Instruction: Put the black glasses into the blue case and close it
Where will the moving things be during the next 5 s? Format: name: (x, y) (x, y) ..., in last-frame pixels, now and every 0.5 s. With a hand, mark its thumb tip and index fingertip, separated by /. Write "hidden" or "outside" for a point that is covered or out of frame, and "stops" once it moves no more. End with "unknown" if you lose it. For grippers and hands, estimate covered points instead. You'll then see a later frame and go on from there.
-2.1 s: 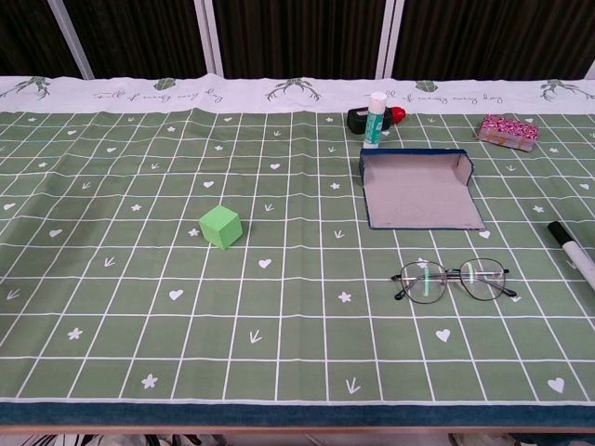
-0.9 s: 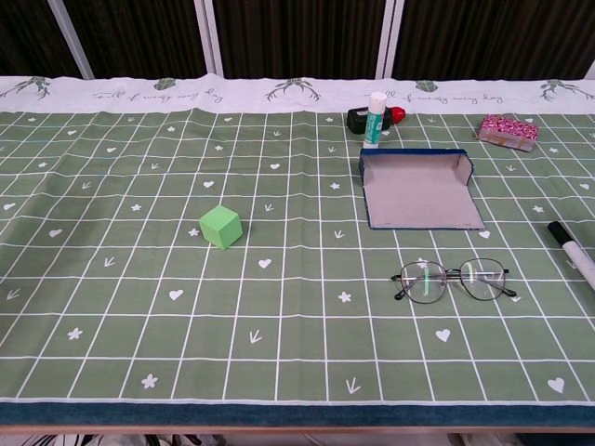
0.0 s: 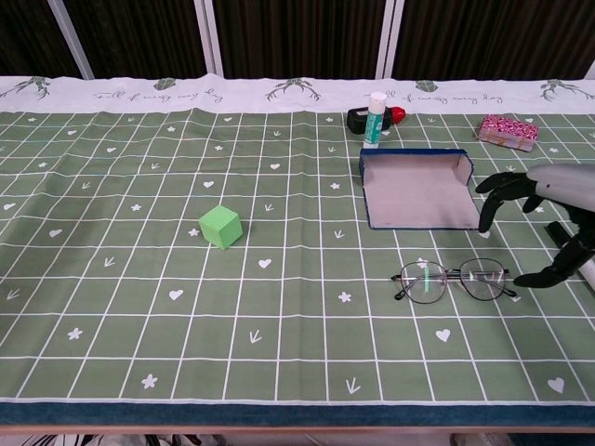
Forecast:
black glasses: (454, 281) (454, 281) (453, 281) (452, 281) (449, 280) (449, 280) (449, 280) (451, 280) (448, 255) (444, 176) (440, 159)
robot hand: (515, 282)/(482, 231) (469, 282)/(455, 249) (450, 281)/(445, 260) (446, 276)/(445, 263) (444, 275)/(445, 267) (443, 275)/(446, 269) (444, 275)/(447, 268) (446, 273)/(450, 268) (445, 250)/(448, 245) (440, 171)/(444, 165) (435, 152)/(438, 148)

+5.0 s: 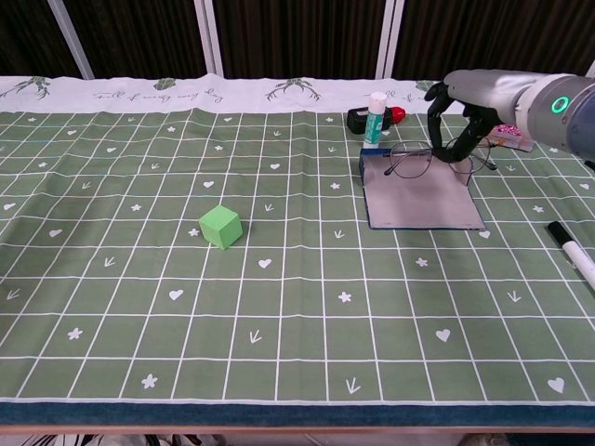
black glasses: (440, 158) (432, 169) (417, 170) (414, 168) (418, 169) (422, 171) (419, 179) stops
robot hand: (434, 151)/(438, 147) (427, 164)/(430, 159) (411, 164)/(415, 159) (408, 162)/(412, 157) (413, 163)/(417, 158) (419, 166)/(418, 163) (422, 167)/(415, 154) (427, 164)/(405, 130) (453, 181)/(422, 132) (453, 204)/(422, 151) (448, 212)/(420, 164)

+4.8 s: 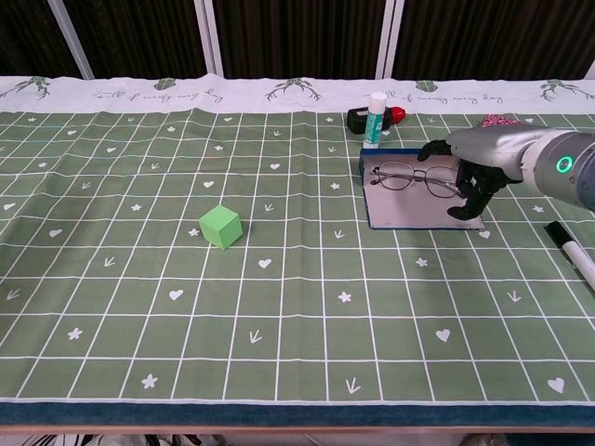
black glasses: (419, 179) (419, 179) (419, 179) (421, 178) (424, 174) (424, 169) (416, 166) stops
robot hand: (448, 211)/(419, 160) (448, 214)/(422, 169) (447, 217)/(422, 176) (447, 216)/(422, 176) (446, 210)/(424, 176) (441, 204)/(421, 171) (431, 199)/(409, 160) (430, 195)/(408, 157) (435, 203)/(404, 140) (443, 214)/(412, 130) (438, 225)/(409, 148)

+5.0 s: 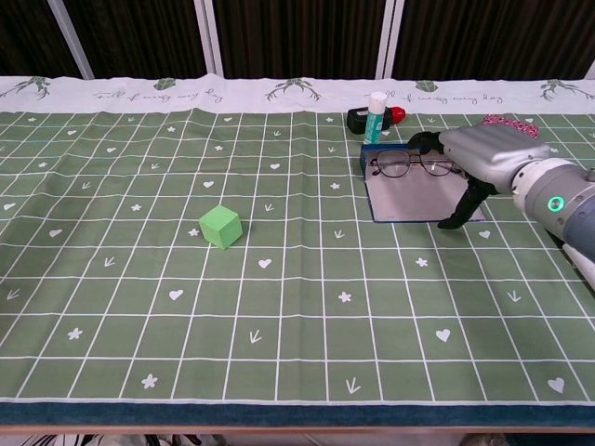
black glasses: (416, 163) (416, 163) (416, 162) (415, 159) (413, 152) (412, 148) (411, 149) (411, 150) (404, 157) hidden hidden
blue glasses case: (420, 182) (420, 182) (420, 182) (420, 177) (418, 164) (416, 156) (414, 156) (414, 156) (408, 164) (408, 174) (407, 179)
robot hand: (438, 225)/(409, 148) (428, 223)/(404, 157) (426, 222)/(406, 162) (425, 214)/(407, 166) (419, 191)/(410, 166) (423, 170)/(413, 150) (418, 171)/(415, 154) (421, 171)/(415, 155) (408, 175)/(406, 164) (410, 174)/(410, 164) (411, 173)/(411, 163)

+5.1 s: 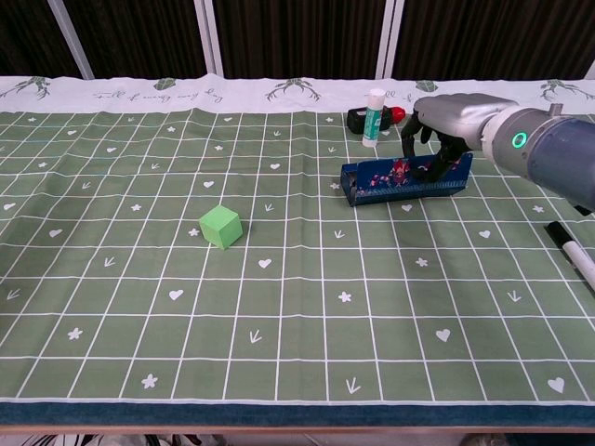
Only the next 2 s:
robot hand: (410, 173)/(410, 162) (402, 161)/(403, 150) (399, 156)/(400, 142) (394, 145)/(381, 106) (436, 148)/(412, 77)

